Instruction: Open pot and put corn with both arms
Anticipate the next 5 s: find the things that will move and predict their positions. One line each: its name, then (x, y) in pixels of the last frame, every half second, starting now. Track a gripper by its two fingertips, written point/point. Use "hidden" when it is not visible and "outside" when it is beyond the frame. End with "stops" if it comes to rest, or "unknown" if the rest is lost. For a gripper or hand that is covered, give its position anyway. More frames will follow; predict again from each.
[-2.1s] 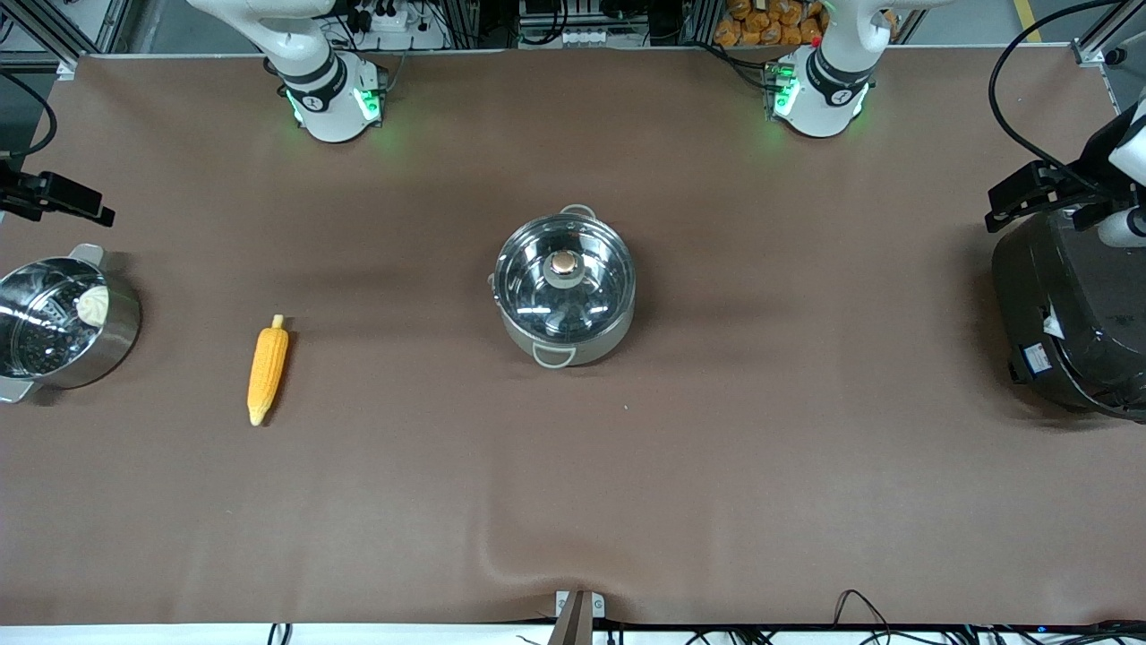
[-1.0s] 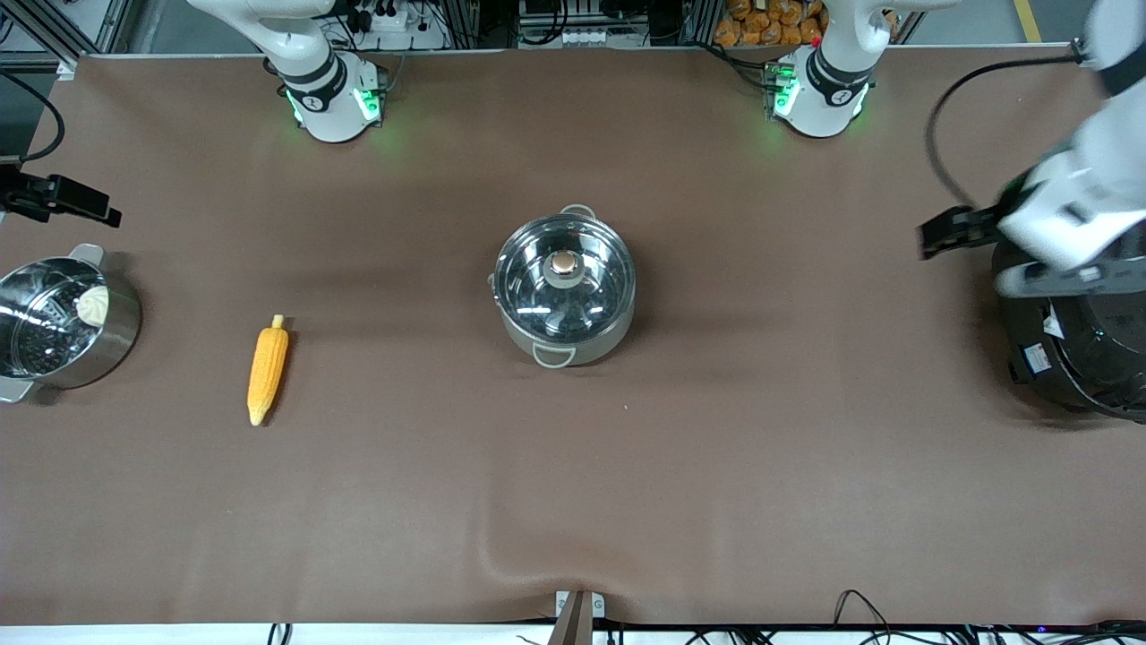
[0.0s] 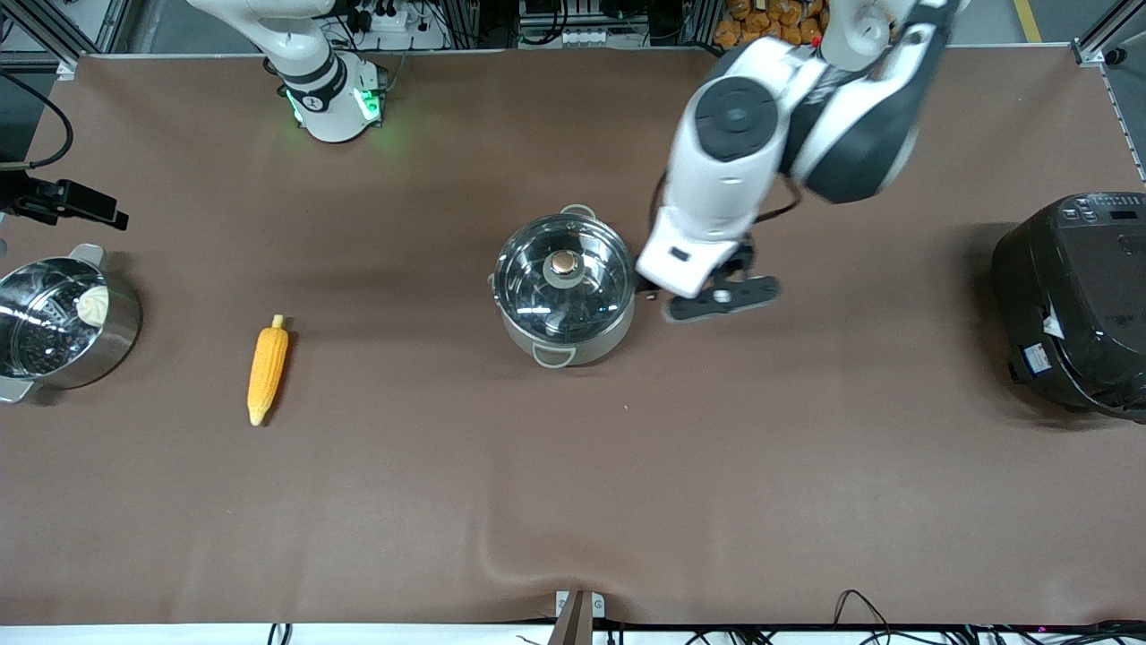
glass pot lid: (564, 278) (564, 278) (564, 278) (564, 278) (564, 278) (564, 278) (564, 278) (564, 278) (592, 288) (714, 305) (812, 344)
robot's left gripper: (650, 295)/(711, 281) (563, 293)/(619, 278) (532, 284)/(584, 271) (525, 275)/(575, 262) (533, 274)/(580, 261) (544, 270)/(585, 258) (548, 269)/(583, 259) (550, 269)/(577, 261) (558, 275)/(587, 266) (703, 298)/(734, 282) (806, 342)/(836, 327)
robot's right gripper: (60, 219)/(124, 224) (70, 225)/(133, 229) (90, 238)/(150, 243) (118, 255)/(174, 260) (154, 287)/(205, 293) (200, 317)/(246, 323) (227, 330)/(272, 335) (241, 339)/(285, 344) (248, 341)/(290, 346) (254, 343)/(290, 347) (265, 345)/(285, 347)

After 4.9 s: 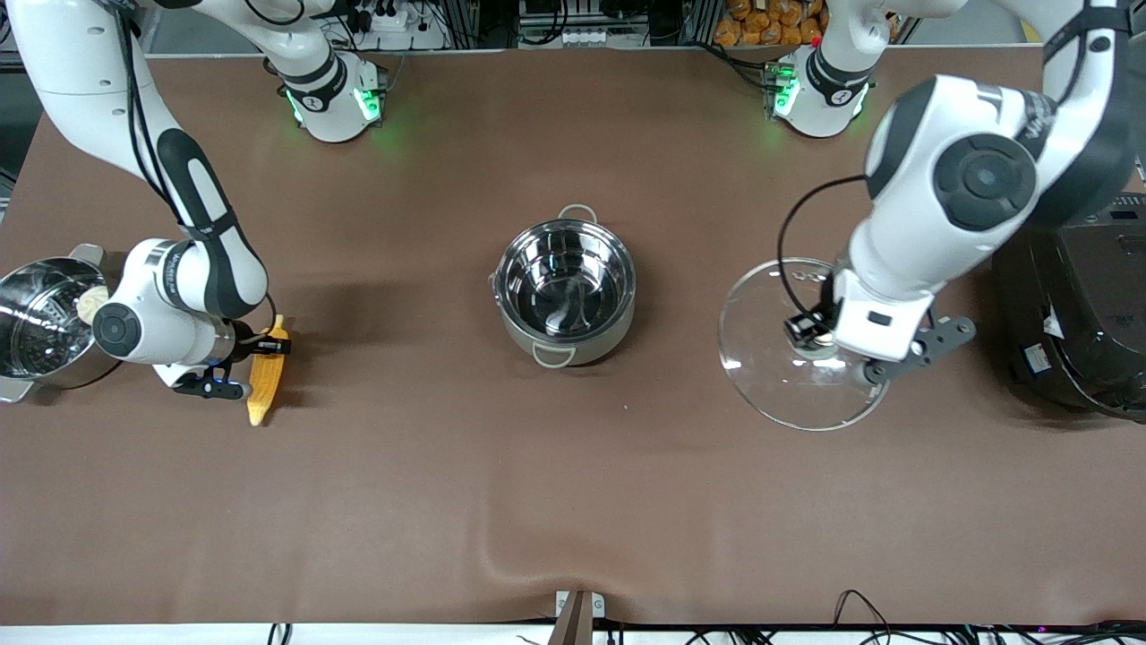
glass pot lid: (804, 344) (885, 347) (902, 338) (912, 329) (903, 327) (885, 321) (859, 321) (822, 324) stops
yellow corn cob: (267, 371) (274, 376) (278, 372) (286, 365) (348, 344) (461, 312) (534, 302) (564, 290) stops
robot's left gripper: (799, 340)/(830, 324) (883, 346)/(914, 334) (902, 329)/(931, 319) (913, 327)/(941, 318) (903, 323)/(931, 315) (883, 315)/(912, 308) (853, 316)/(880, 309) (819, 319)/(844, 313) (814, 318)/(839, 311) (812, 320)/(836, 311) (834, 343)/(879, 323)
robot's right gripper: (264, 344)/(285, 347) (273, 349)/(291, 351) (274, 349)/(292, 350) (279, 338)/(300, 337) (335, 319)/(356, 316) (452, 282)/(474, 278) (515, 278)/(536, 272) (535, 268)/(553, 260) (523, 269)/(554, 255) (507, 269)/(553, 252) (452, 289)/(506, 278)

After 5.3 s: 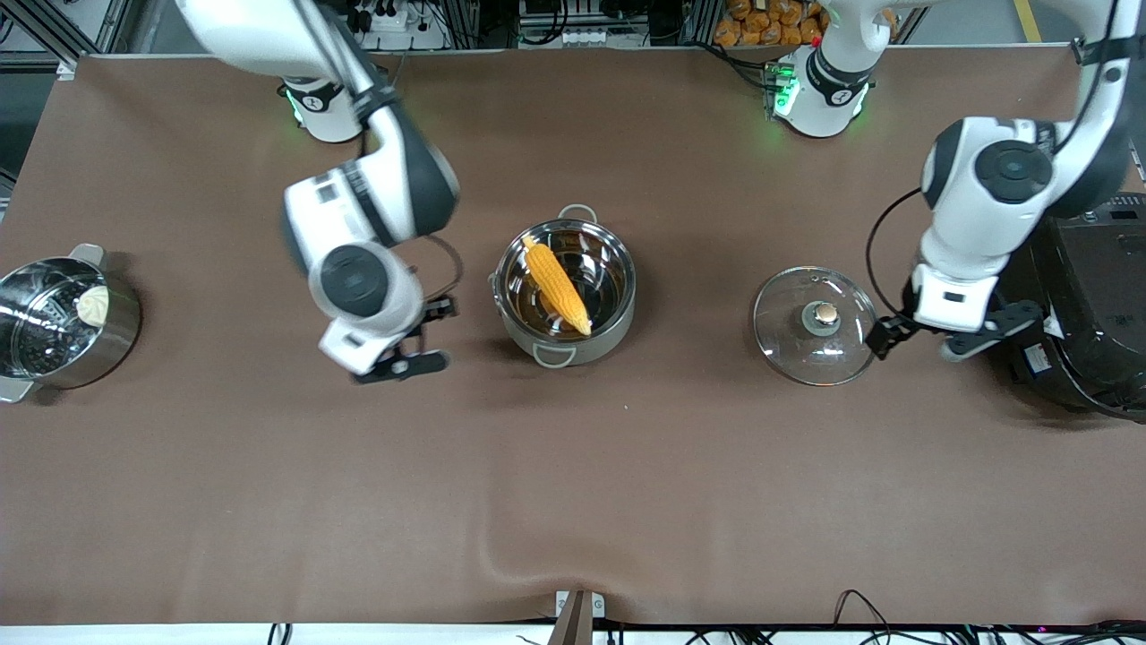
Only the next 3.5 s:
robot's left gripper: (880, 356)/(928, 331) (923, 356)/(975, 328) (1019, 343)/(1086, 315) (1035, 300)/(1110, 278) (1012, 278)/(1089, 264) (1020, 244)/(1098, 236) (1005, 241)/(1083, 235) (1009, 245)/(1086, 239)
robot's right gripper: (383, 322)/(439, 313) (253, 346)/(309, 337) (165, 308)/(224, 305) (126, 258)/(189, 255) (108, 235)/(172, 233) (105, 235)/(166, 234) (86, 221)/(151, 220) (82, 222)/(147, 221)

